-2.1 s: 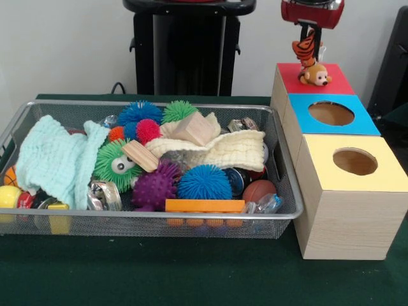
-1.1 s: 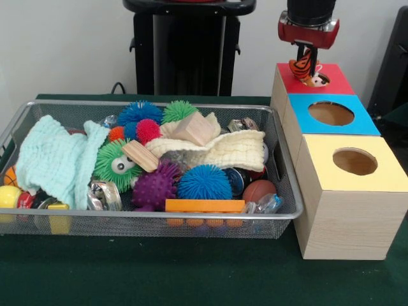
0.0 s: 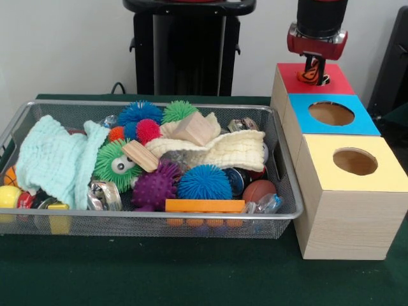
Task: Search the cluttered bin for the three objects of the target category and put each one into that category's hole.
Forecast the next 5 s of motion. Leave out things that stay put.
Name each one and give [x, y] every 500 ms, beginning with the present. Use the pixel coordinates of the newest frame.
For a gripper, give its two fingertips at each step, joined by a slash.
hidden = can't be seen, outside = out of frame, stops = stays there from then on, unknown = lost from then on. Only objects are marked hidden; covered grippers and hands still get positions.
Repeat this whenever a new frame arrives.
gripper: [309, 82]/[308, 82] [313, 105]/[312, 104] [314, 106]/[313, 106] [314, 106]/[313, 106] [313, 107]/[298, 105] [315, 103]/[300, 101] [316, 101]/[300, 98] [317, 98]/[302, 95] stops

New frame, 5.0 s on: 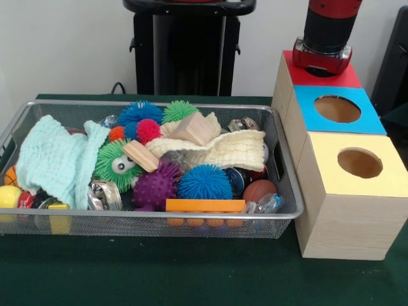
gripper: [318, 96]/[303, 94] [323, 76]/[323, 76] [344, 63]/[344, 63] [349, 62]/[349, 62] [337, 67]/[337, 67] [307, 88]/[307, 88] [296, 97]/[296, 97] [263, 116]/[263, 116] [216, 136]/[216, 136] [191, 150]/[191, 150] [191, 161]/[191, 161]

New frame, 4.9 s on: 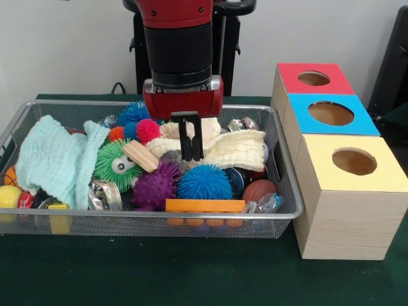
gripper: [191, 161]/[191, 161] [195, 159]/[195, 159] [197, 159]/[197, 159] [178, 158]/[178, 158] [149, 155]/[149, 155] [140, 147]/[140, 147] [149, 143]/[149, 143] [176, 141]/[176, 141] [195, 141]/[195, 141] [189, 141]/[189, 141] [185, 141]/[185, 141]

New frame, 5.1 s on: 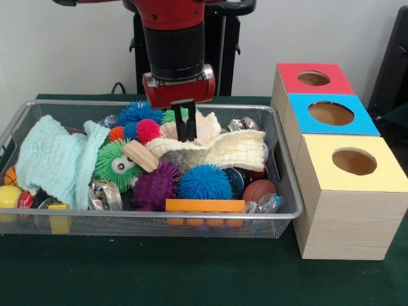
gripper: [185, 141]/[185, 141] [190, 128]/[190, 128] [145, 111]/[145, 111] [145, 100]/[145, 100] [173, 78]/[173, 78] [182, 113]/[182, 113] [167, 151]/[167, 151] [150, 156]/[150, 156] [144, 133]/[144, 133] [140, 125]/[140, 125] [123, 139]/[123, 139]

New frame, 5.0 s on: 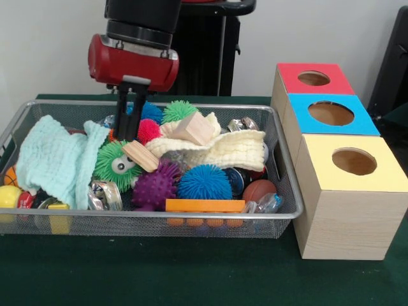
flat wooden block: [140, 156] [140, 156] [140, 156] [140, 156] [140, 156] [140, 156] [140, 156] [140, 156] [142, 159] [142, 165] [144, 165]
gripper: [122, 140]/[122, 140] [96, 146]/[96, 146] [81, 138]/[81, 138] [95, 126]/[95, 126] [97, 125]/[97, 125] [102, 127]/[99, 127] [115, 127]/[89, 126] [117, 129]/[91, 128] [122, 149]/[98, 150] [121, 166]/[98, 168] [108, 163]/[83, 165]

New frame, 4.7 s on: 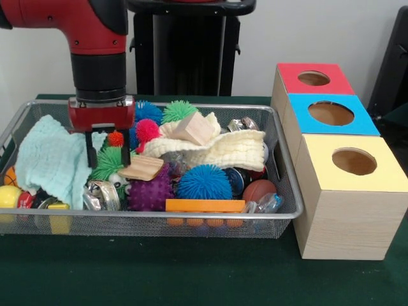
mint green cloth: [58, 163] [58, 162] [58, 162] [57, 161] [58, 161] [58, 161] [57, 161] [56, 161] [56, 159] [65, 151] [122, 137]
gripper: [120, 167]/[96, 169] [100, 158]/[75, 159] [88, 143]/[60, 143] [99, 149]/[72, 149] [105, 155]/[80, 156] [102, 153]/[78, 154] [97, 149]/[74, 149] [81, 146]/[78, 146] [70, 136]/[70, 136] [86, 112]/[86, 112] [161, 81]/[161, 81]

